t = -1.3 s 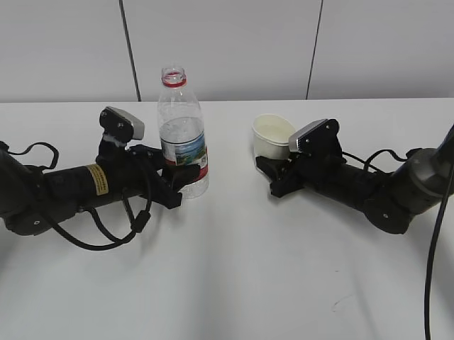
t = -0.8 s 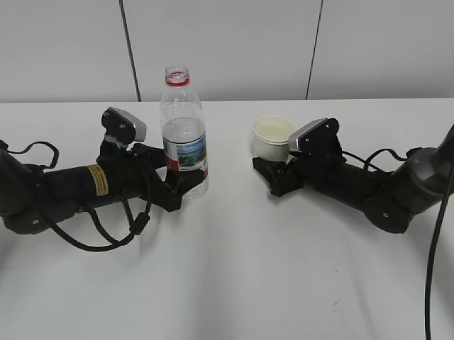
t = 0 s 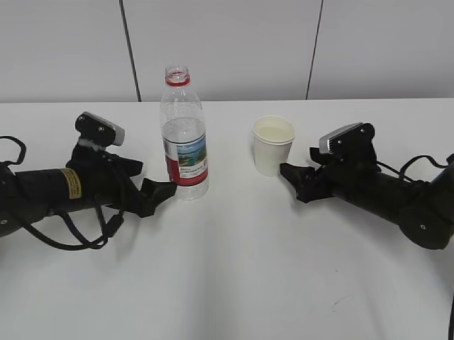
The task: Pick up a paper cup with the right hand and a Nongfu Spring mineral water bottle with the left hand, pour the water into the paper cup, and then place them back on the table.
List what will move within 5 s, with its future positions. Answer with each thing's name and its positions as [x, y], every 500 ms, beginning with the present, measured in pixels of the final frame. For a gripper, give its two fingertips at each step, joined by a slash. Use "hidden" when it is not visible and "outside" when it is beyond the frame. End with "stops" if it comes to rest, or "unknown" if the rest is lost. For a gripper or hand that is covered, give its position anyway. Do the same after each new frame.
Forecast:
robot's left gripper: [148, 171]/[170, 186] [77, 144]/[106, 151] [48, 137]/[79, 142] [14, 122]/[48, 130] outside/[13, 145] outside/[11, 147] outside outside outside outside outside
robot's right gripper: [286, 168]/[311, 155] [354, 146]/[384, 142] [370, 136]/[402, 135] [402, 152]/[439, 152] [403, 143]/[442, 146] [405, 127]/[443, 127] [420, 135]/outside [444, 190]/outside [451, 225]/outside outside outside

